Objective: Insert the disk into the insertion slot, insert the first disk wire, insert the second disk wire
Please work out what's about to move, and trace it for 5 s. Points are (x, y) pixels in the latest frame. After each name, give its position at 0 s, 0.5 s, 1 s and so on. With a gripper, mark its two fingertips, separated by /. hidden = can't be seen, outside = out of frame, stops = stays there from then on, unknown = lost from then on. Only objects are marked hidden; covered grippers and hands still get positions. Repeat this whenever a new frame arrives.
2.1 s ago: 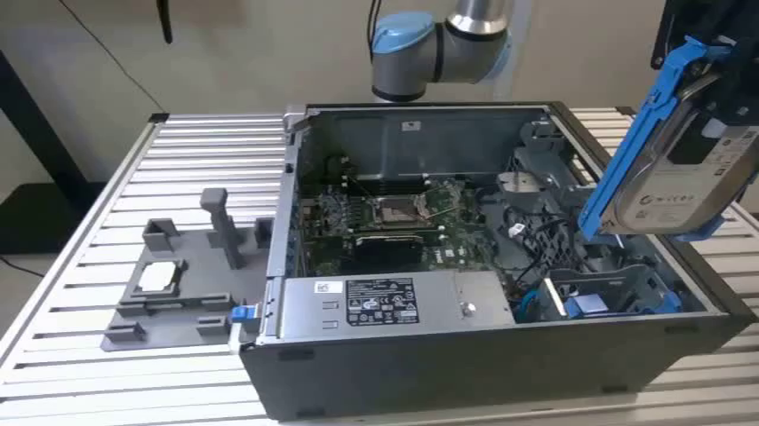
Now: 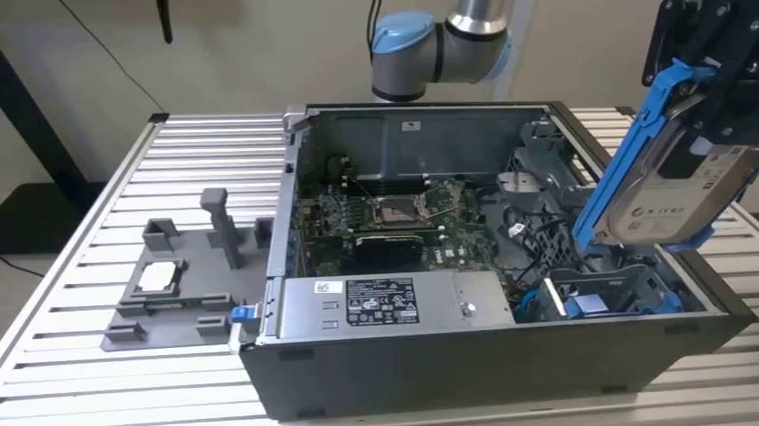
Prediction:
hard disk in blue caddy: (682, 164) (677, 173) (671, 182) (666, 190) (660, 199) (657, 205) (654, 208) (652, 212) (649, 216) (643, 224) (639, 232)
gripper: (651, 156)/(669, 174) (645, 165)/(663, 183) (641, 173)/(657, 192) (637, 180)/(653, 199) (633, 187)/(649, 206) (629, 193)/(645, 211) (629, 196)/(644, 214) (627, 195)/(642, 214) (624, 203)/(638, 222) (619, 211)/(632, 230) (615, 219)/(628, 237)

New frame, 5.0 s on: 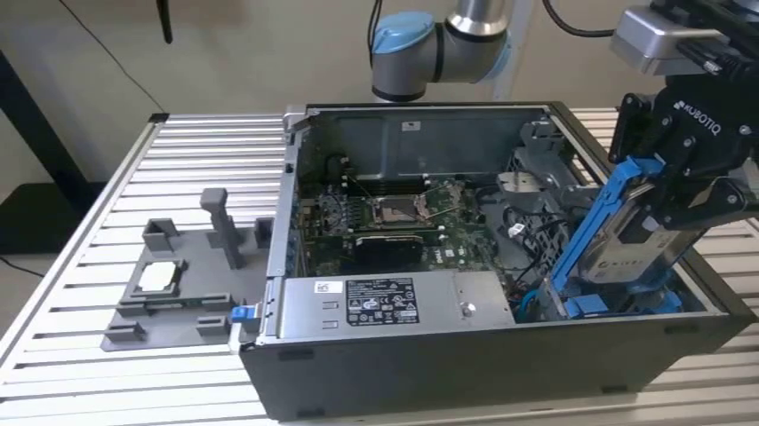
hard disk in blue caddy: (639, 232) (636, 238) (632, 244) (628, 250) (624, 256) (618, 265) (609, 281) (600, 296) (592, 311) stops
gripper: (615, 219)/(628, 237) (611, 225)/(624, 244) (608, 231)/(620, 250) (604, 238)/(616, 256) (599, 244)/(611, 263) (599, 245)/(611, 264) (599, 244)/(612, 264) (595, 236)/(618, 271) (595, 236)/(618, 271) (596, 235)/(619, 271) (600, 231)/(623, 267)

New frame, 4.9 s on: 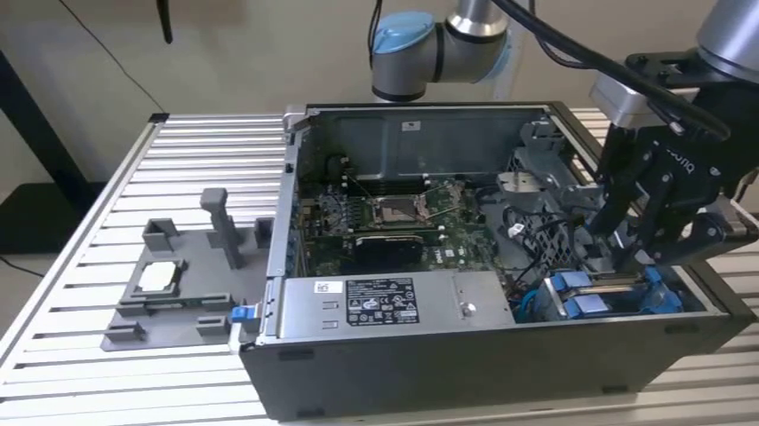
gripper: (599, 232)/(622, 268) (605, 229)/(629, 264) (610, 223)/(635, 258) (619, 217)/(645, 251) (622, 216)/(649, 249) (623, 215)/(653, 249) (627, 215)/(657, 248) (626, 214)/(655, 246) (630, 220)/(643, 235) stops

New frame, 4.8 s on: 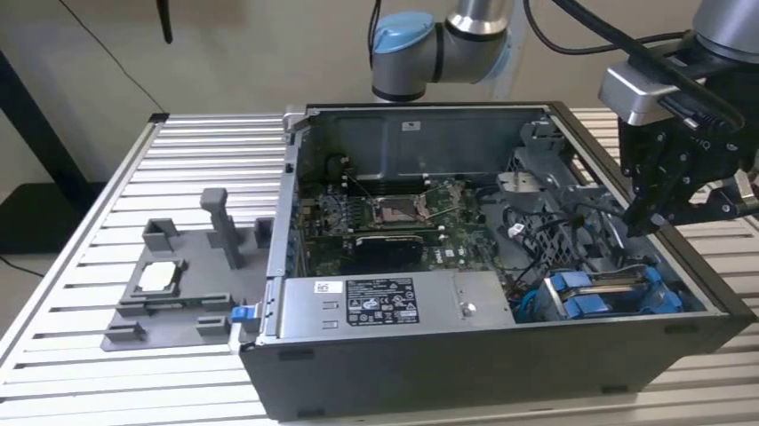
gripper: (633, 224)/(640, 231) (633, 224)/(640, 231) (632, 224)/(638, 231) (630, 226)/(636, 234) (630, 229)/(636, 236) (630, 231)/(636, 239) (628, 237)/(634, 244) (626, 241)/(632, 248) (627, 248)/(632, 255) (626, 255)/(631, 262) (624, 257)/(629, 265)

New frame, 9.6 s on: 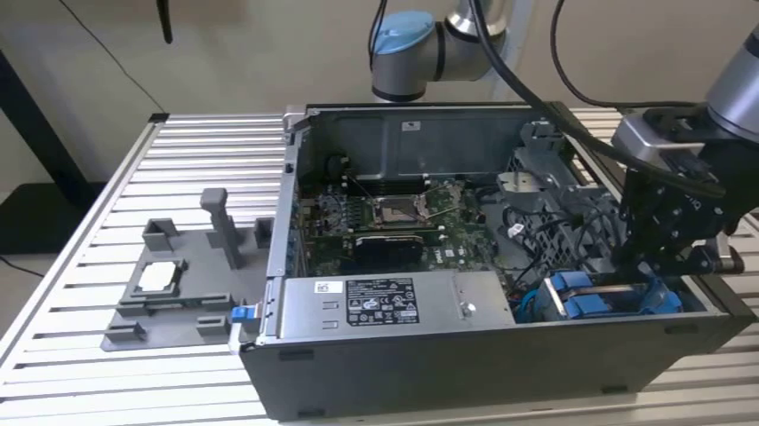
gripper: (620, 264)/(628, 278) (630, 251)/(638, 265) (638, 240)/(647, 253) (641, 236)/(650, 250) (641, 236)/(650, 250) (641, 236)/(650, 250) (636, 233)/(645, 247) (631, 230)/(639, 243) (625, 226)/(634, 239) (620, 222)/(629, 235) (614, 218)/(622, 231)

